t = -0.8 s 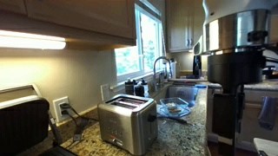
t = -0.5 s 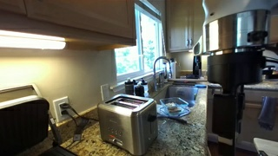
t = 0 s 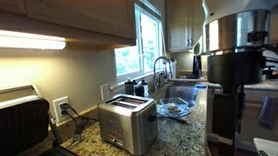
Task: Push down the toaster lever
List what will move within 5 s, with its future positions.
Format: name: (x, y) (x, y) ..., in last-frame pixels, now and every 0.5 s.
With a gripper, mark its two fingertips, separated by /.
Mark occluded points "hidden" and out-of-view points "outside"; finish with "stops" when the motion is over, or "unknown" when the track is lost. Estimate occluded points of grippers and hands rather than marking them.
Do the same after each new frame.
black robot gripper: (225, 154)/(235, 133) (225, 154)/(235, 133) (225, 154)/(235, 133) (225, 154)/(235, 133) (225, 154)/(235, 133) (224, 154)/(234, 133) (208, 144)/(219, 124) (194, 133)/(204, 116) (182, 123)/(191, 110) (170, 114)/(178, 104) (165, 113)/(173, 103)

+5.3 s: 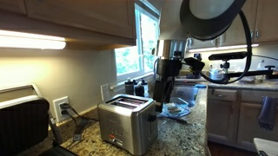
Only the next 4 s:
black toaster lever: (152, 118) (152, 118) (152, 118) (152, 118) (152, 120) (152, 123) (152, 127) (152, 130) (152, 130)
black robot gripper: (159, 112)/(167, 103) (155, 114)/(161, 108) (155, 111)/(157, 110) (155, 114)/(156, 113) (154, 118)/(155, 117) (153, 121)/(154, 120) (152, 125)/(154, 124) (151, 124)/(153, 123) (151, 114)/(152, 113)

